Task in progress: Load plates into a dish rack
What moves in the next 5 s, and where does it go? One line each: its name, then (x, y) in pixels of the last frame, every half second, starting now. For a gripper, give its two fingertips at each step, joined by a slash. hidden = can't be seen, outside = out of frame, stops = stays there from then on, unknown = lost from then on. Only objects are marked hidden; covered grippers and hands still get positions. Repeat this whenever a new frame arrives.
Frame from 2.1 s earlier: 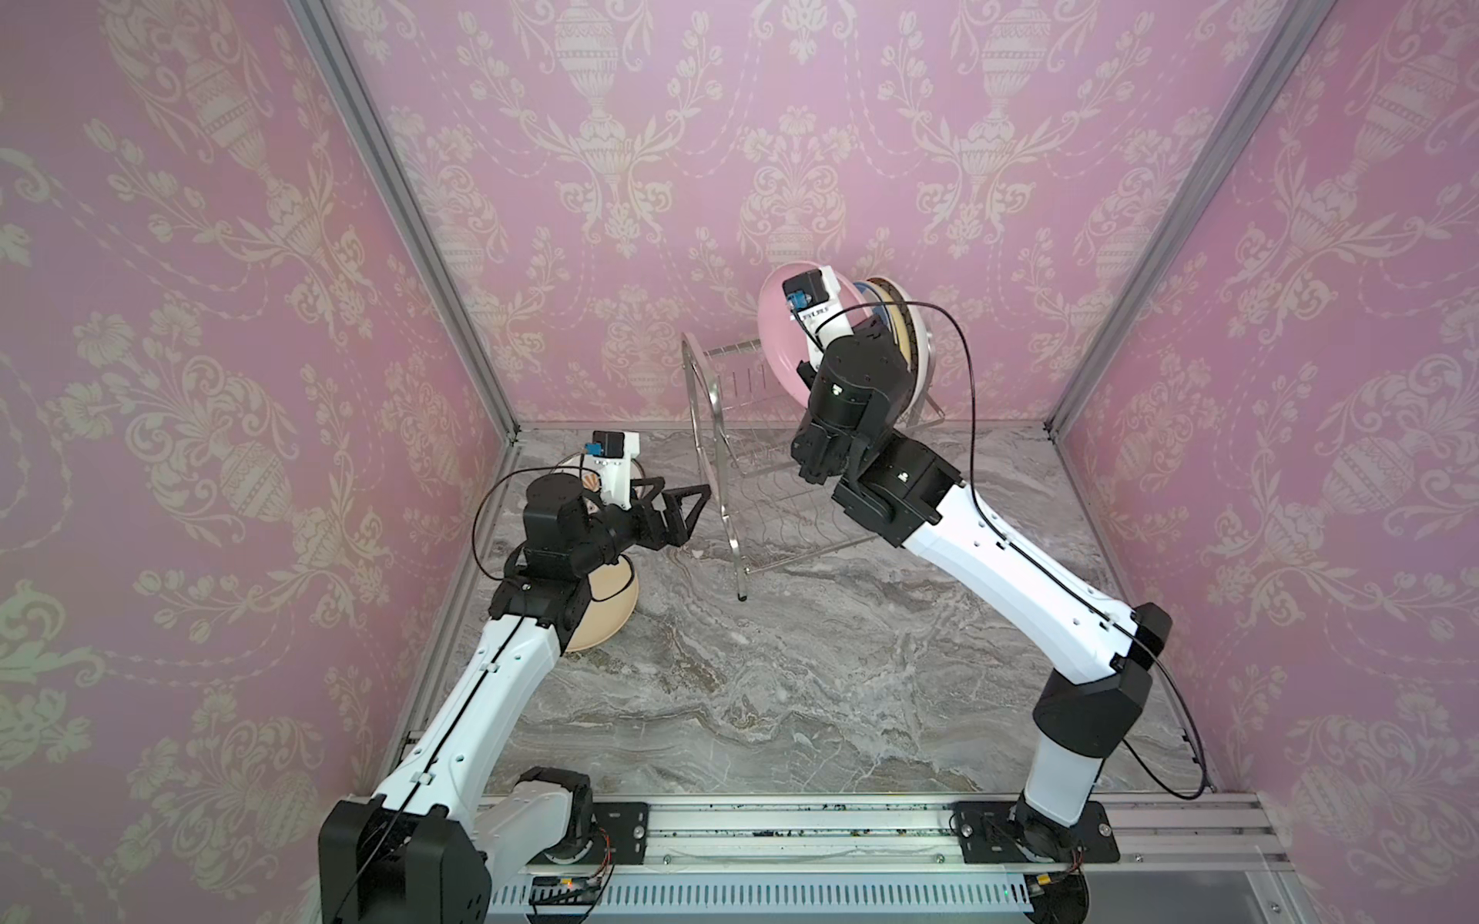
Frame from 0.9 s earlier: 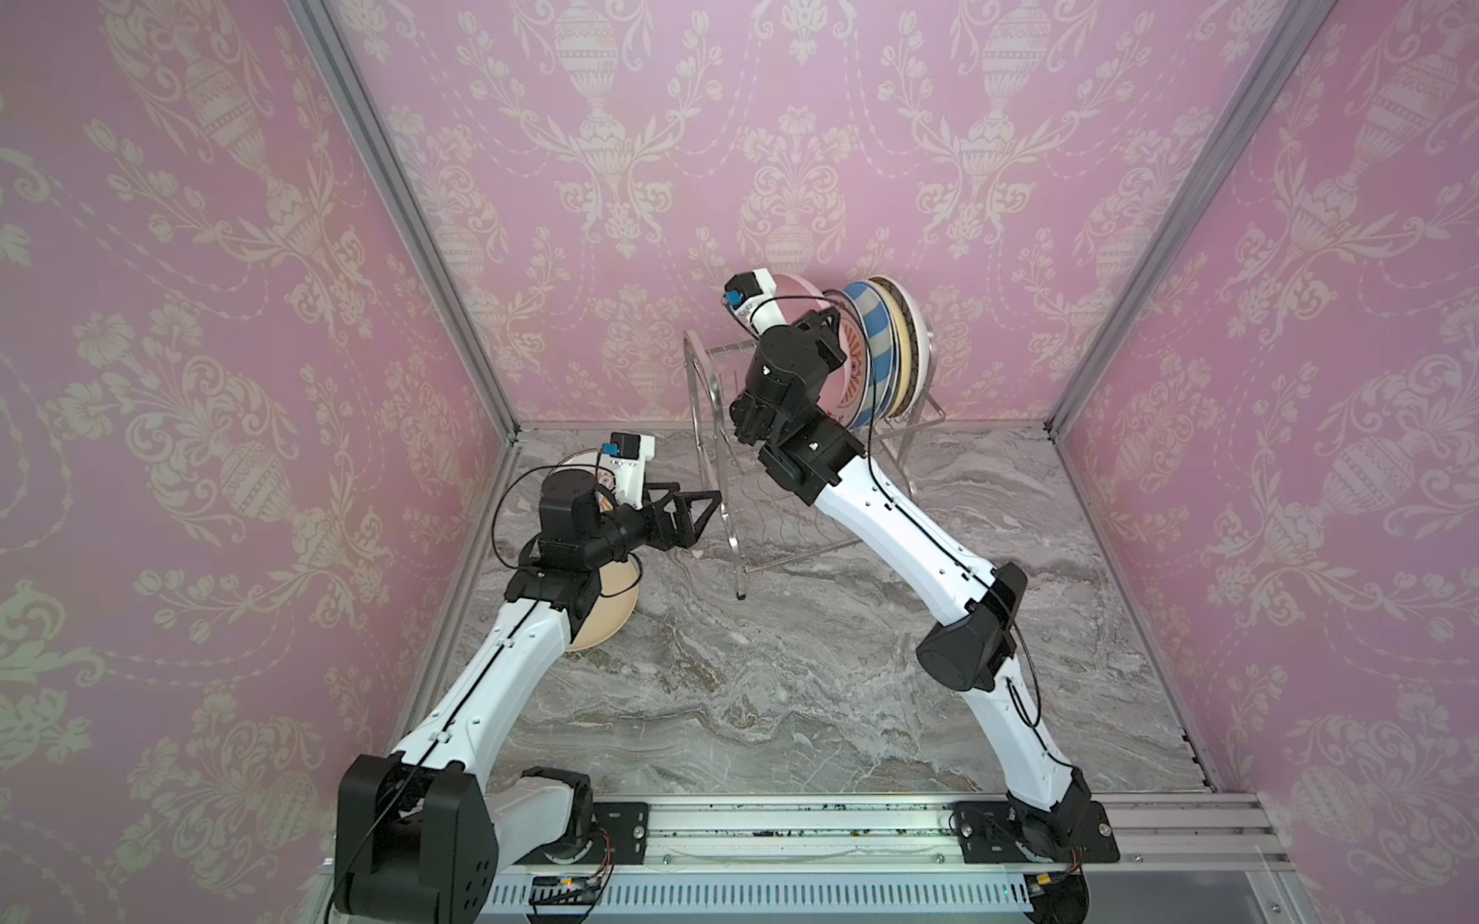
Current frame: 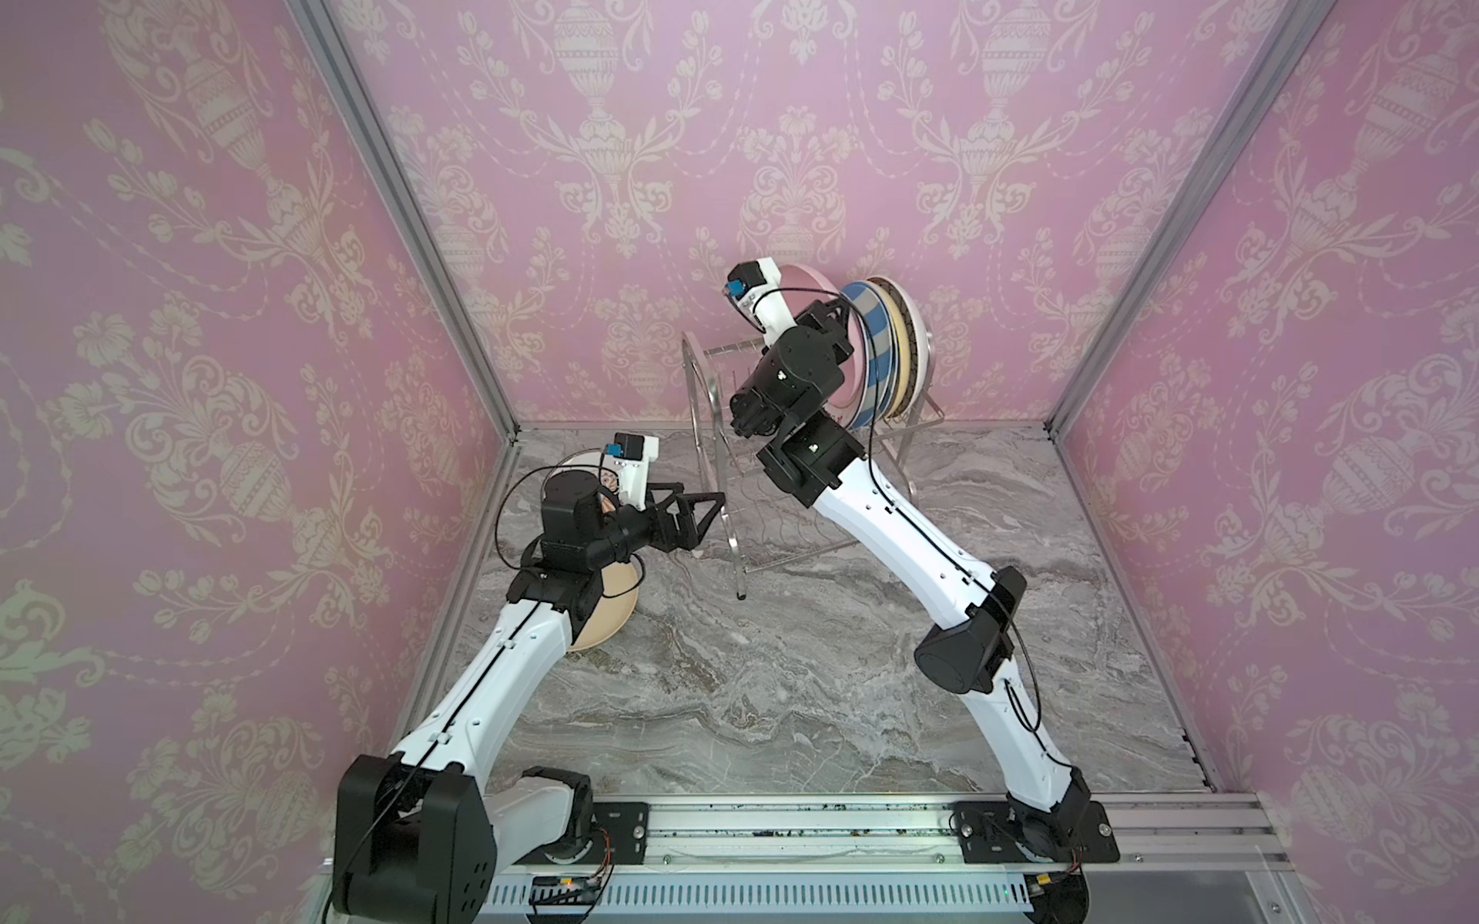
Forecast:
pink plate: (811, 337) (809, 353) (809, 358) (809, 363) (809, 367) hidden (809, 367) stops
robot's left gripper: (683, 488)/(724, 498) (683, 488)/(724, 498) (684, 488)/(725, 499) (684, 492)/(725, 503) (684, 491)/(725, 502) (673, 488)/(719, 496) (647, 480)/(700, 484) (587, 471)/(643, 462) (489, 540)/(537, 502) (473, 569)/(516, 525) (491, 597)/(531, 553)
robot's right gripper: (843, 303)/(845, 302) (832, 317)/(833, 315) (832, 324)/(834, 323) (836, 333)/(838, 331) (823, 352)/(841, 338) (830, 335)/(873, 310) (855, 323)/(922, 296) (793, 380)/(852, 346) (618, 546)/(654, 507) (603, 569)/(640, 545) (617, 572)/(651, 560)

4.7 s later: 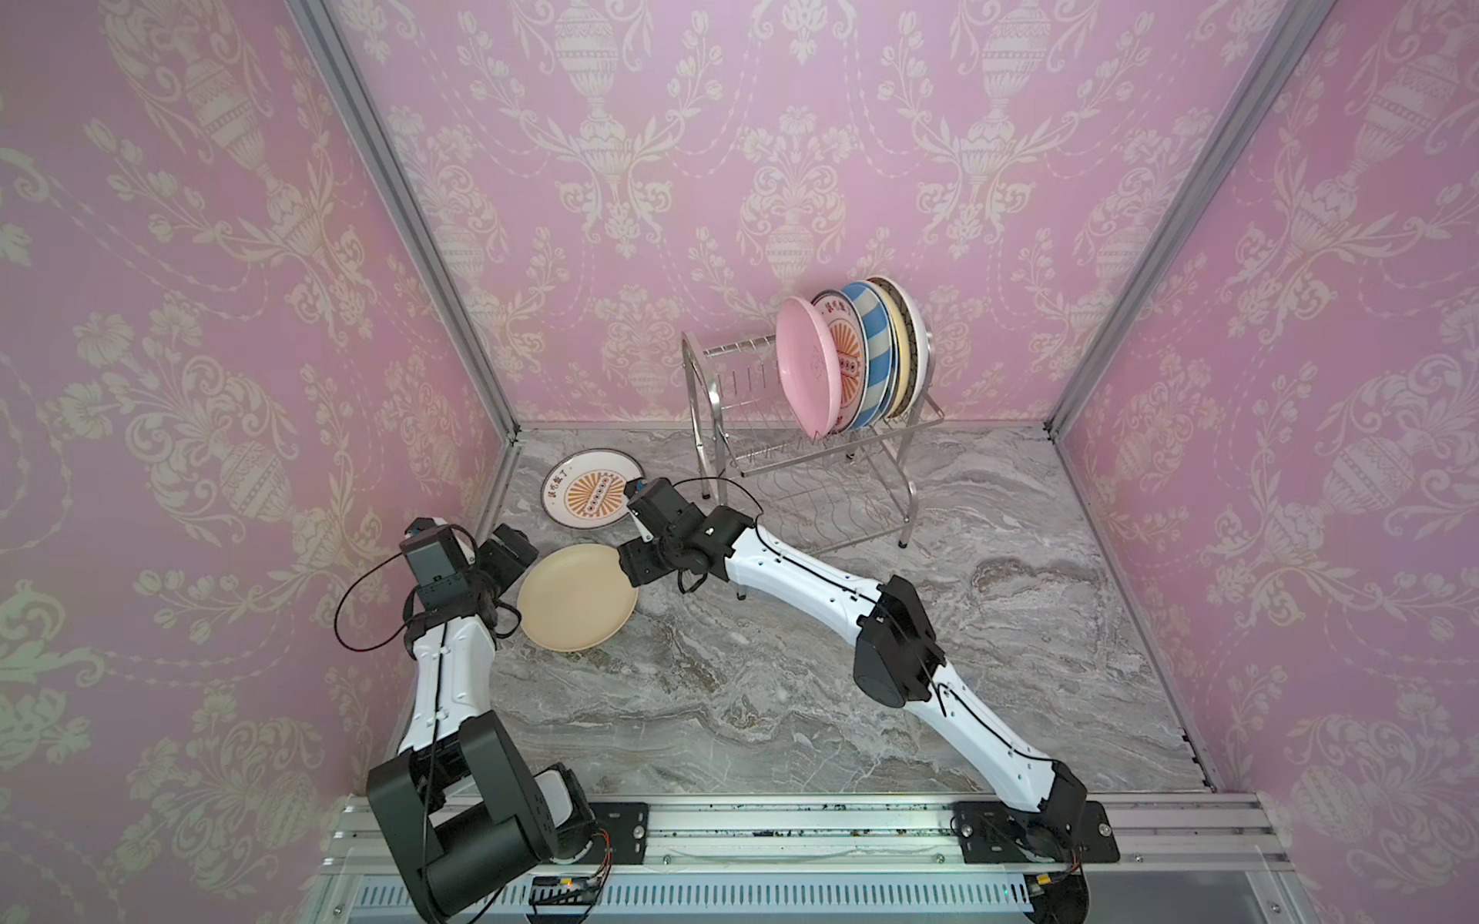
beige plate: (578, 596) (578, 596) (578, 596) (578, 596) (578, 596) (583, 600) (592, 608) (667, 586) (770, 463) (764, 344) (795, 331)
robot's left gripper: (481, 579)/(522, 536) (493, 598)/(532, 555) (500, 598)/(539, 556) (500, 598)/(539, 557) (508, 595)/(548, 555) (519, 600)/(559, 562) (496, 564)/(542, 526) (525, 492)/(575, 466) (607, 448)/(655, 445) (631, 440)/(676, 446) (641, 443)/(683, 451)
robot's right gripper: (621, 563)/(656, 547) (607, 577)/(641, 567) (617, 588)/(649, 580) (614, 592)/(639, 588) (617, 592)/(633, 590) (631, 581)/(634, 581) (638, 570)/(641, 569) (716, 552)/(718, 549) (857, 419)/(861, 418) (809, 316)/(812, 315) (837, 309)/(840, 308)

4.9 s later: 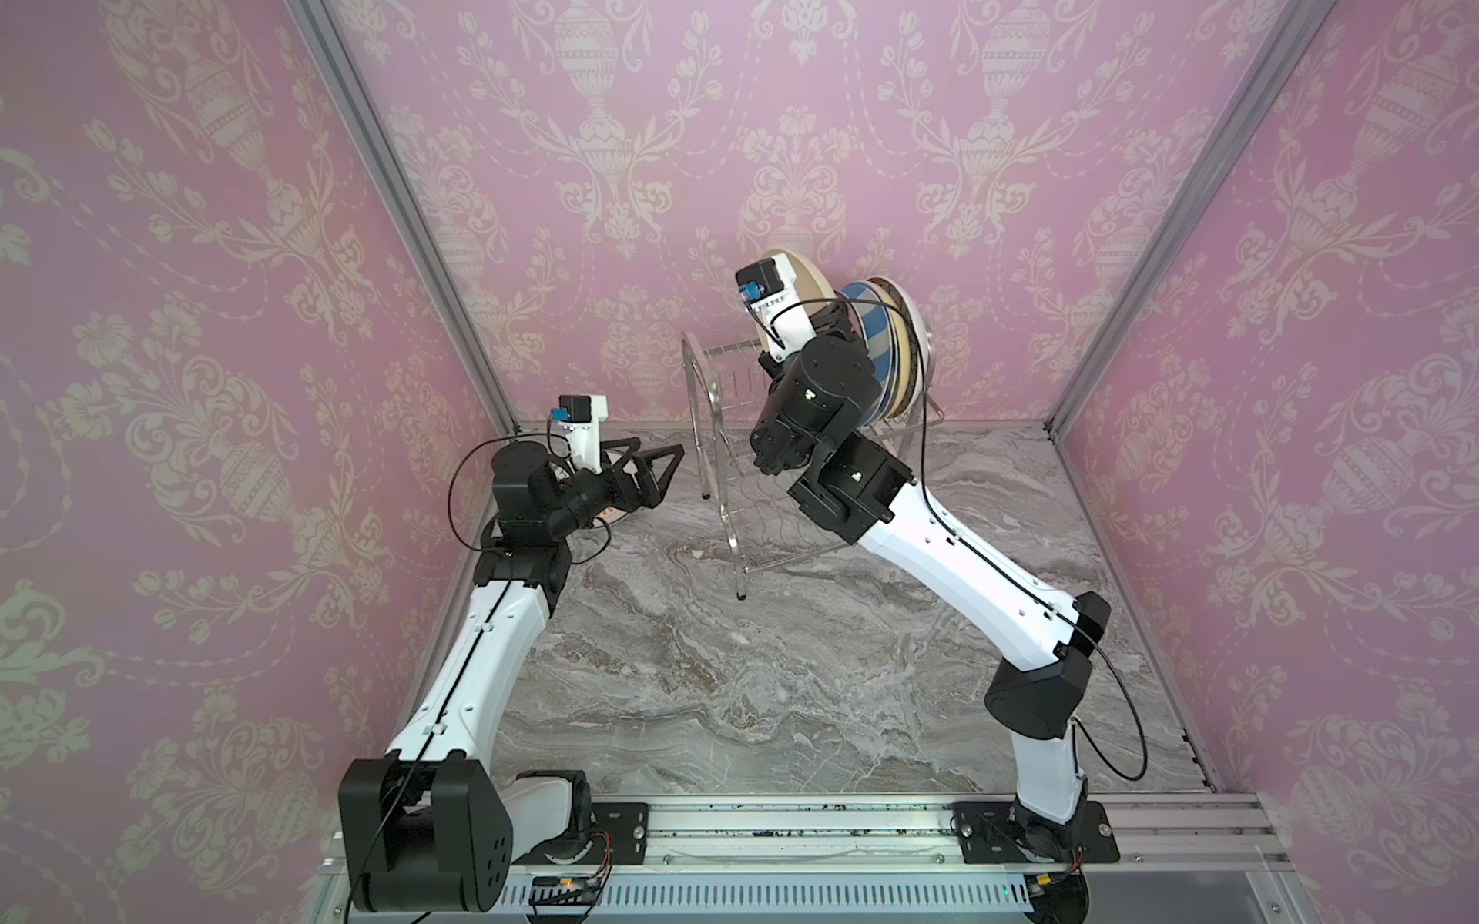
beige plate: (797, 326) (786, 350) stops
robot's left gripper: (639, 442)/(681, 450) (646, 448)/(686, 456) (651, 453)/(690, 462) (652, 459)/(691, 468) stops
robot's right gripper: (838, 305)/(841, 304) (809, 313)/(811, 311) (810, 323)/(812, 321) (812, 327)/(814, 325) (817, 332)/(819, 330) (818, 322)/(821, 320) (817, 312)/(819, 310) (811, 328)/(813, 327) (820, 318)/(822, 316) stops

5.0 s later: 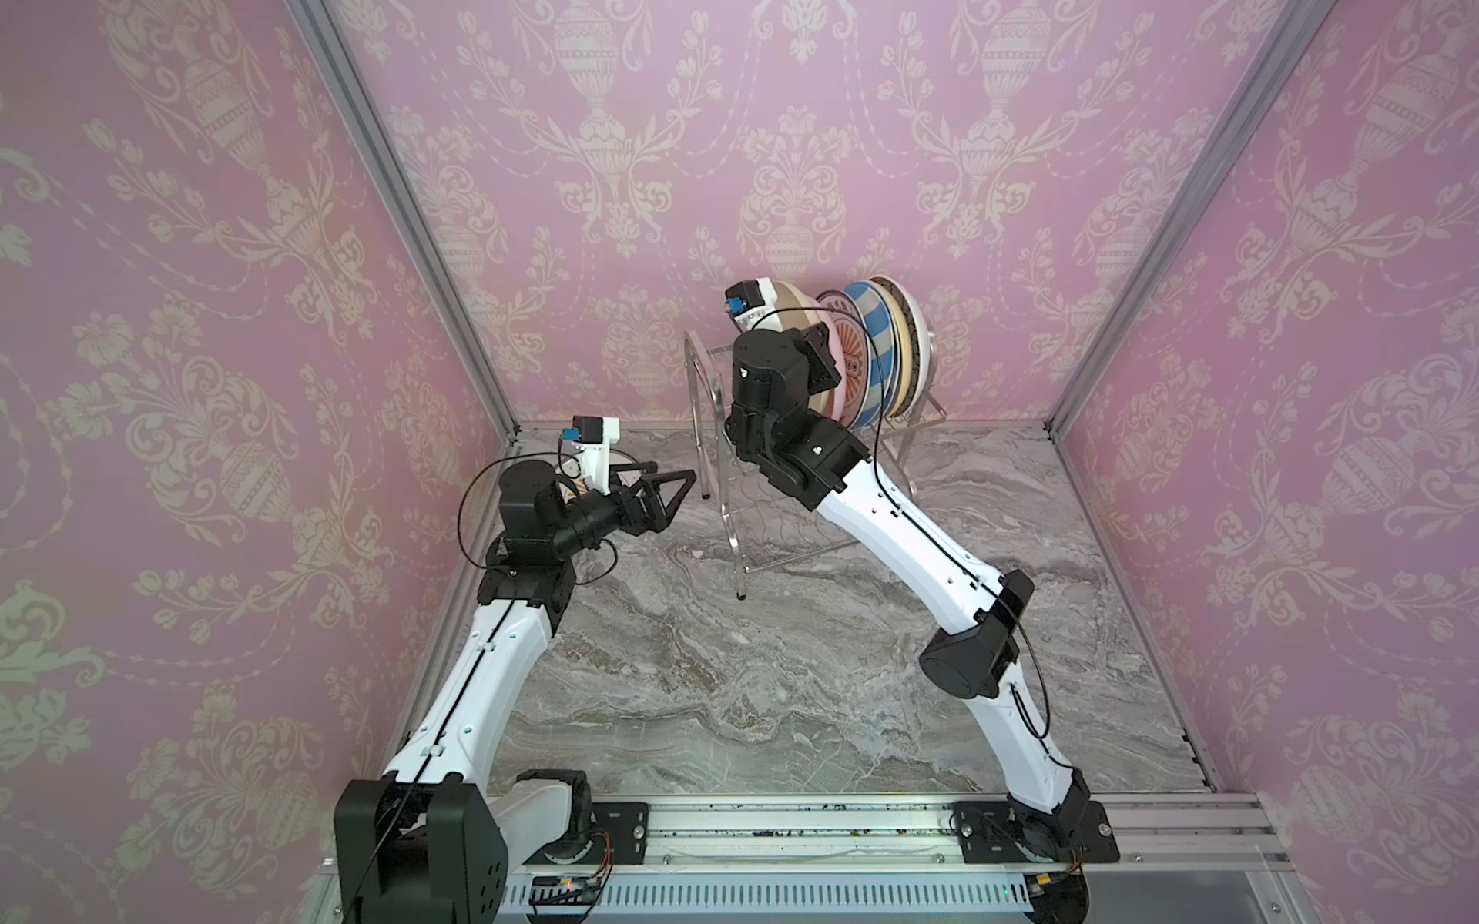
robot's left gripper: (656, 467)/(693, 475) (656, 467)/(693, 475) (656, 467)/(694, 475) (656, 468)/(694, 476) (650, 461)/(690, 469) (595, 441)/(650, 440) (579, 433)/(632, 433) (563, 408)/(613, 407) (551, 437)/(598, 434) (543, 454)/(589, 450) (561, 458)/(603, 456)
robot's right gripper: (824, 327)/(826, 326) (825, 330)/(829, 329) (819, 331)/(827, 327) (808, 325)/(833, 314) (799, 319)/(843, 298) (830, 320)/(901, 292) (821, 528)/(873, 486) (823, 627)/(866, 600) (795, 626)/(838, 603) (782, 630)/(825, 607) (775, 629)/(818, 606)

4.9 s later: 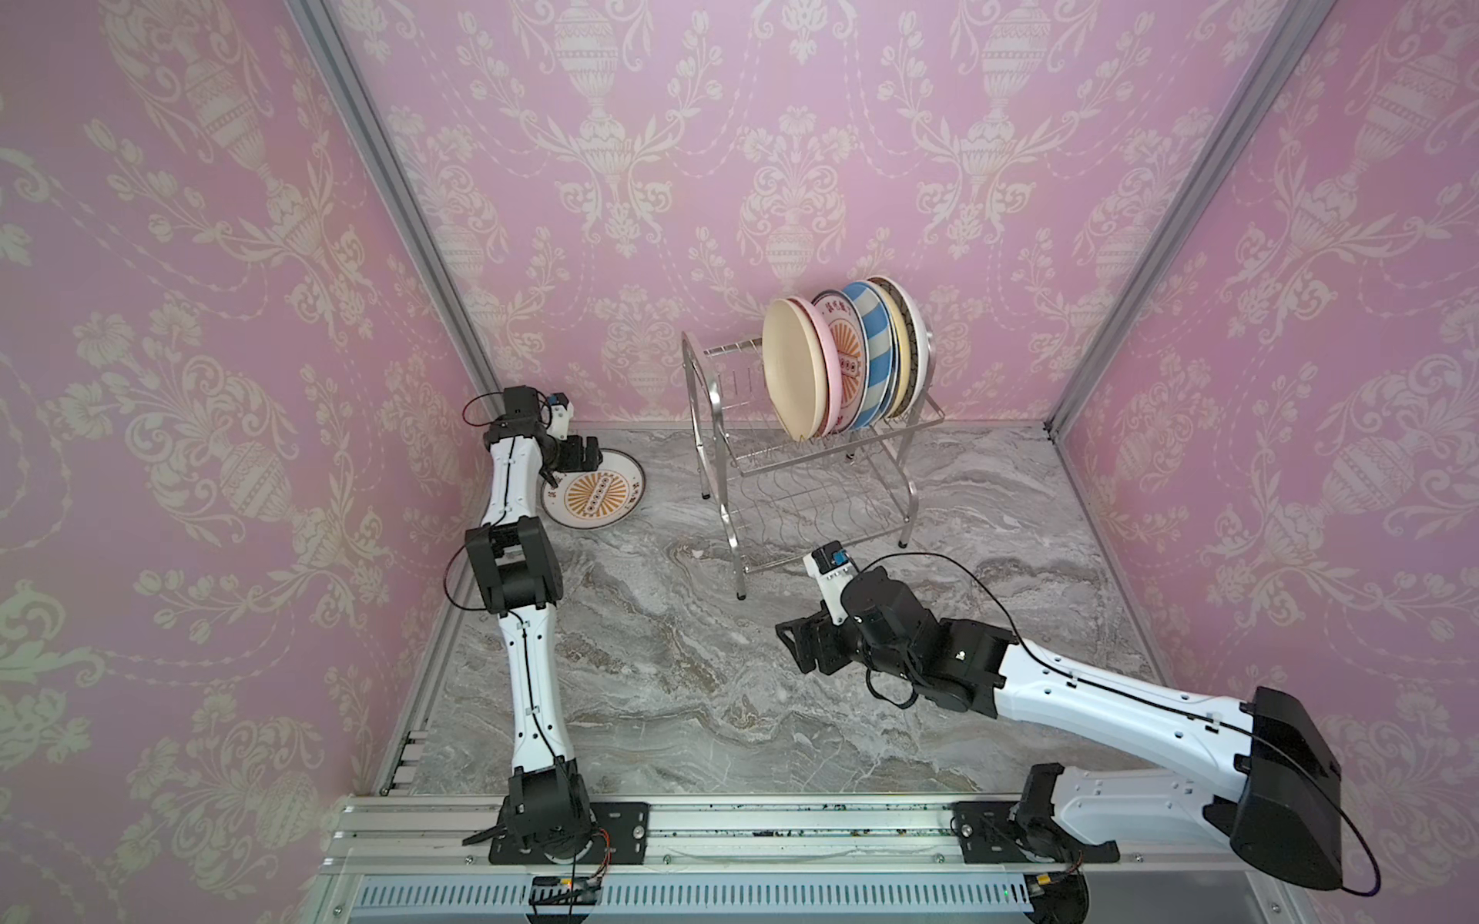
white plate with orange sunburst: (594, 487) (605, 494) (635, 512) (670, 537) (682, 549) (682, 550) (682, 551) (685, 557) (686, 567) (693, 602) (700, 639)
robot's left gripper: (554, 460)/(598, 458) (572, 459)/(611, 459) (607, 477)/(643, 484) (638, 523)/(675, 536) (611, 531)/(659, 540) (655, 478)/(694, 491) (670, 487)/(706, 501) (673, 494)/(708, 508) (664, 529)/(700, 542) (644, 595)/(693, 598) (631, 611)/(684, 606)
robot's right gripper: (777, 629)/(820, 606) (774, 632)/(816, 609) (769, 636)/(810, 609) (773, 645)/(813, 617) (770, 652)/(808, 623) (785, 649)/(825, 623) (785, 648)/(826, 623) (774, 659)/(814, 632) (767, 659)/(807, 630) (740, 678)/(775, 646) (745, 671)/(785, 648)

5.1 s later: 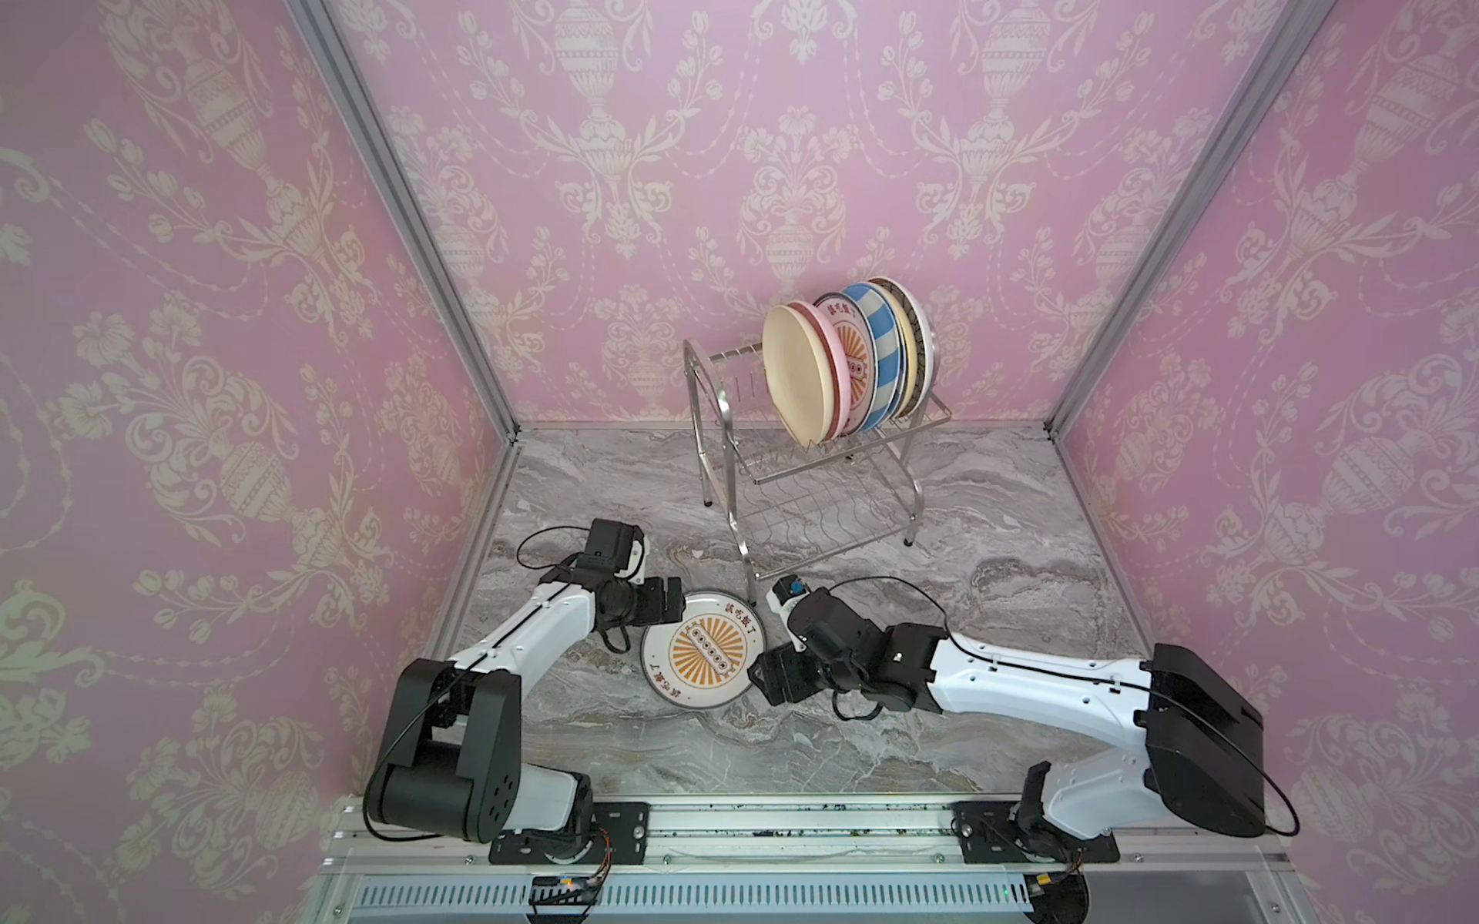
white plate with orange sunburst: (703, 649) (703, 649) (703, 649) (705, 649) (708, 650) (752, 655) (842, 567) (826, 430) (759, 372) (762, 343) (750, 365)
robot's left gripper: (630, 612)/(684, 605) (641, 609)/(692, 598) (648, 634)/(698, 623) (650, 638)/(701, 626) (649, 648)/(702, 637) (646, 612)/(700, 603) (645, 530)/(702, 530) (658, 497)/(712, 503) (660, 499)/(711, 503) (661, 505)/(712, 509) (666, 509)/(716, 512)
robot's right gripper: (749, 673)/(791, 655) (750, 663)/(778, 662) (743, 653)/(762, 655) (751, 655)/(759, 657) (754, 647)/(757, 648) (802, 647)/(805, 647) (909, 565)/(913, 564) (905, 425)/(910, 422) (787, 368)/(791, 366) (819, 334)/(823, 333) (784, 364)/(788, 363)

